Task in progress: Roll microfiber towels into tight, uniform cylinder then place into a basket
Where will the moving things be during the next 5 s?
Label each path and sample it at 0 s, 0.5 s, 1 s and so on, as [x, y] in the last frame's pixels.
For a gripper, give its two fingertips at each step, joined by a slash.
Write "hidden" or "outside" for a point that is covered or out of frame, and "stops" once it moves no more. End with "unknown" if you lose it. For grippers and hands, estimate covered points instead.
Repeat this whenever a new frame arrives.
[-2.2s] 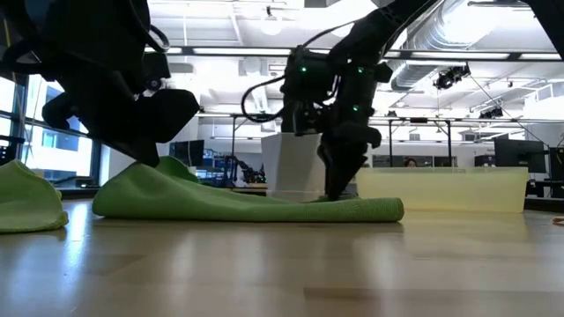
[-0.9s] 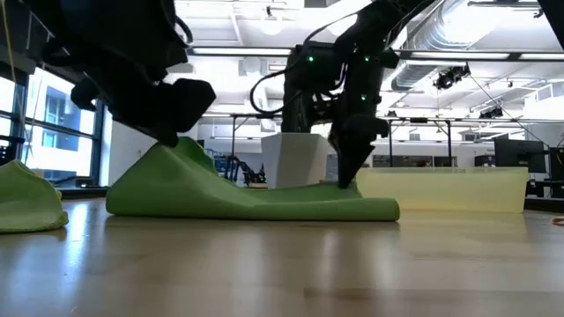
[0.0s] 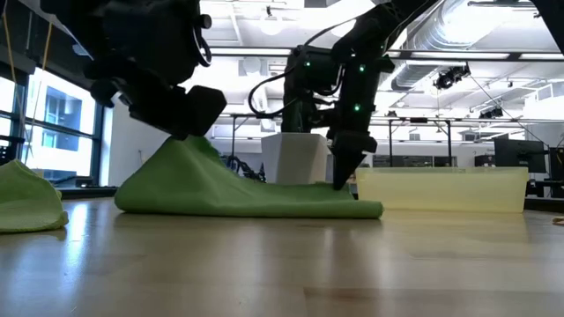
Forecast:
green microfiber towel: [229, 191] [228, 192] [229, 194] [233, 197] [238, 200] [244, 205] [245, 205] [247, 205] [257, 211] [257, 212] [250, 216]
robot's left gripper: [185, 128]/[185, 128] [187, 127]/[187, 127] [191, 130]/[192, 130] [191, 145]/[191, 145] [191, 158]/[191, 158] [177, 164]/[187, 171] [184, 171]/[188, 178] [170, 197]/[171, 202] [238, 172]/[236, 162] [204, 177]/[197, 182] [175, 209]/[171, 210]
robot's right gripper: [336, 187]/[336, 187] [335, 188]/[334, 186] [335, 190]/[334, 188] [341, 206]/[341, 204] [346, 208]/[346, 205] [346, 208]/[346, 205] [340, 193]/[340, 190] [350, 197]/[349, 195] [331, 193]/[332, 186] [364, 190]/[367, 188] [358, 214]/[365, 210]

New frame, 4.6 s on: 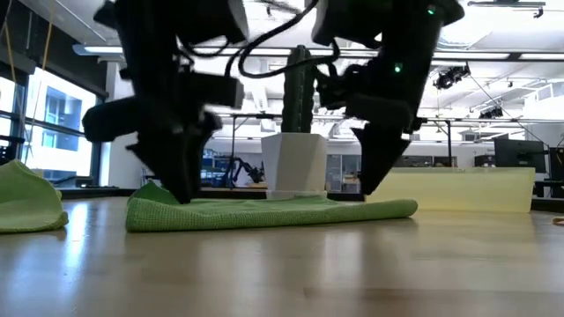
green microfiber towel: [257, 212] [248, 217] [242, 220] [249, 221] [267, 223] [284, 225] [291, 226] stops
robot's left gripper: [195, 190]/[187, 194] [186, 207]/[184, 206] [242, 151]/[239, 140] [181, 200]/[167, 200] [199, 209]/[189, 205] [167, 150]/[133, 145] [150, 182]/[106, 191] [145, 210]/[88, 231] [157, 212]/[95, 238] [138, 244]/[84, 268] [118, 254]/[114, 256]
robot's right gripper: [362, 193]/[367, 189] [345, 212]/[351, 208] [317, 168]/[320, 165] [328, 174]/[334, 172] [330, 204]/[334, 197] [374, 140]/[364, 136] [438, 178]/[401, 167] [447, 226]/[399, 203] [459, 224]/[402, 198] [479, 251]/[410, 219] [452, 260]/[420, 243]

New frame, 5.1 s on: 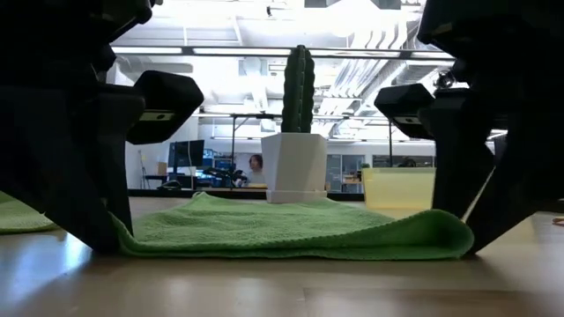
green microfiber towel: [291, 230] [303, 225] [286, 223] [284, 223] [282, 223] [279, 221] [275, 215] [271, 209] [264, 203] [249, 202] [238, 213]
robot's left gripper: [127, 251]/[125, 251] [150, 203]/[149, 203] [161, 166]/[161, 166] [145, 194]/[145, 194] [154, 164]/[154, 164] [152, 170]/[152, 170] [155, 170]/[155, 169] [153, 168]/[153, 168] [144, 154]/[144, 154] [143, 146]/[143, 146] [142, 188]/[143, 188]
robot's right gripper: [444, 257]/[428, 248] [446, 235]/[446, 235] [435, 223]/[435, 223] [436, 221]/[436, 221] [449, 221]/[441, 223] [482, 207]/[426, 192] [464, 273]/[408, 241] [435, 265]/[430, 262] [416, 189]/[416, 189] [383, 197]/[383, 197] [362, 197]/[362, 197]

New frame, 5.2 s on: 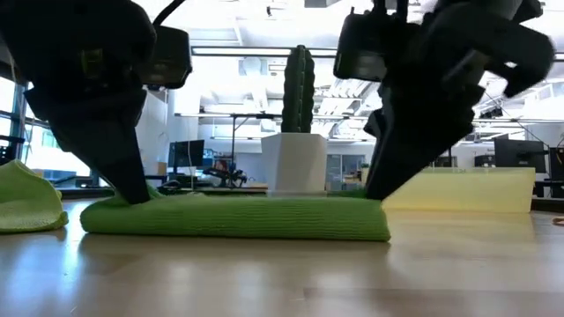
green microfiber towel: [234, 217] [228, 214] [221, 215] [228, 217] [231, 217] [232, 217] [233, 217] [235, 217] [236, 217] [230, 217] [222, 210]
robot's left gripper: [140, 191]/[140, 191] [145, 191]/[145, 191] [139, 193]/[139, 193] [149, 184]/[146, 185] [145, 129]/[119, 124] [145, 181]/[114, 185] [127, 215]/[99, 219] [128, 217]/[123, 218] [126, 218]/[123, 219] [113, 221]/[109, 222] [89, 206]/[86, 205]
robot's right gripper: [369, 196]/[367, 197] [332, 139]/[327, 144] [337, 220]/[334, 219] [356, 233]/[347, 230] [361, 236]/[351, 232] [360, 235]/[350, 232] [359, 235]/[349, 231] [353, 185]/[337, 182] [337, 238]/[318, 220] [349, 256]/[345, 251] [344, 223]/[344, 223]

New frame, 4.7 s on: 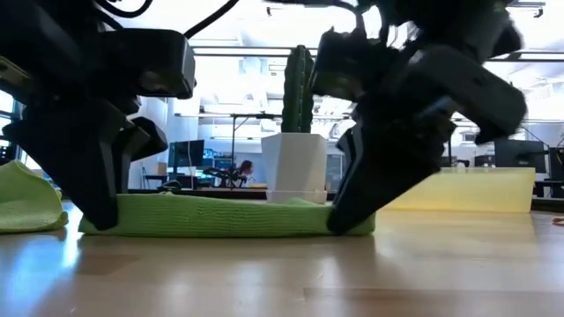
green microfiber towel: [226, 217] [219, 205] [215, 210] [219, 200] [212, 206] [231, 193] [231, 196] [231, 200] [231, 203] [213, 212] [218, 210]
robot's left gripper: [99, 221]/[95, 221] [85, 193]/[82, 191] [102, 199]/[102, 197] [104, 176]/[104, 174] [116, 200]/[117, 199] [137, 156]/[138, 153] [103, 209]/[106, 208] [111, 227]/[113, 226] [119, 227]/[121, 226] [119, 226]/[121, 226] [134, 225]/[136, 224]
robot's right gripper: [349, 250]/[348, 250] [337, 208]/[337, 209] [319, 219]/[319, 219] [330, 203]/[330, 204] [298, 211]/[298, 211] [344, 192]/[344, 193] [306, 196]/[306, 197] [312, 190]/[311, 199] [298, 138]/[287, 138] [313, 220]/[296, 211] [323, 251]/[307, 239]

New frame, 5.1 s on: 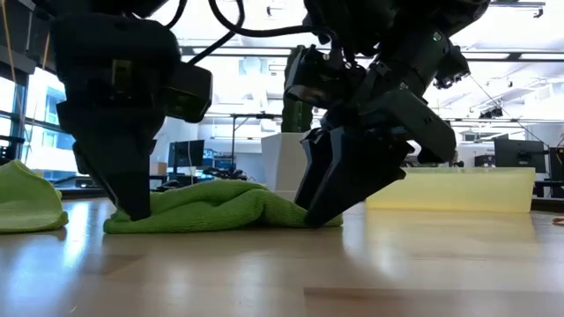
green microfiber towel: [220, 209] [206, 203] [203, 202] [213, 212] [216, 214] [209, 218] [204, 221] [203, 220] [209, 217] [220, 215] [230, 210]
robot's left gripper: [130, 226]/[132, 223] [139, 158]/[128, 155] [166, 143]/[148, 142] [144, 200]/[126, 204] [131, 224]/[120, 227] [94, 230]/[92, 229] [79, 226]/[78, 225] [80, 221]/[78, 220] [49, 193]/[48, 190] [121, 202]/[121, 200] [124, 217]/[125, 216]
robot's right gripper: [324, 252]/[309, 241] [323, 252]/[311, 244] [318, 250]/[308, 243] [317, 249]/[308, 243] [317, 249]/[308, 242] [321, 217]/[313, 218] [356, 226]/[330, 222] [342, 224]/[341, 224] [337, 197]/[336, 197] [346, 235]/[346, 235] [345, 154]/[338, 166]

